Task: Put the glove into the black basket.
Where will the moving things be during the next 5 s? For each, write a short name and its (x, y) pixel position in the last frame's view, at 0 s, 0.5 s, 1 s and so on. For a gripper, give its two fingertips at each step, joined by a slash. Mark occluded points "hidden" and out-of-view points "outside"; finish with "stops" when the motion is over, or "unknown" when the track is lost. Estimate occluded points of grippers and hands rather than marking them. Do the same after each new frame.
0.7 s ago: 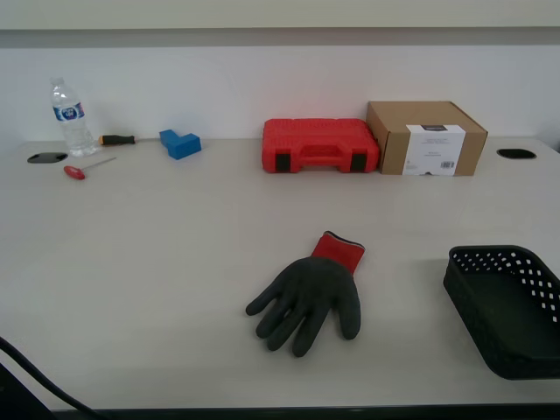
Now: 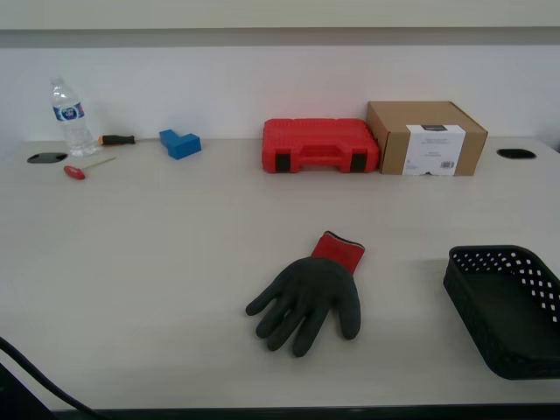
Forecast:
black work glove with red cuff: (312, 292) (312, 292) (312, 292) (312, 292) (312, 292) (312, 292) (312, 292) (312, 292) (312, 292) (313, 294) (353, 288)
robot's right gripper: outside outside outside outside (478, 55)/(478, 55) (369, 142)/(369, 142) (330, 207)/(330, 207) (328, 261)/(328, 261) (320, 272)/(337, 266) (319, 288)/(337, 281) (324, 267)/(324, 267)

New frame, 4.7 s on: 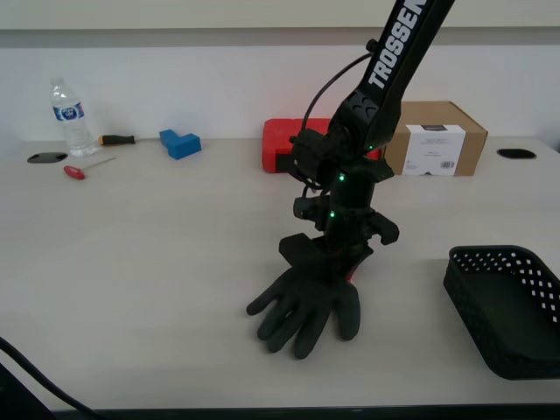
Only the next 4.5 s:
black work glove with red cuff: (313, 295) (384, 283) (454, 272) (511, 264) (511, 269) (510, 275) stops
robot's right gripper: (325, 286)/(332, 283) (344, 211)/(344, 211) (481, 148)/(482, 148) (558, 233)/(558, 233) (536, 250)/(537, 250) (536, 248)/outside (497, 134)/(520, 136) stops

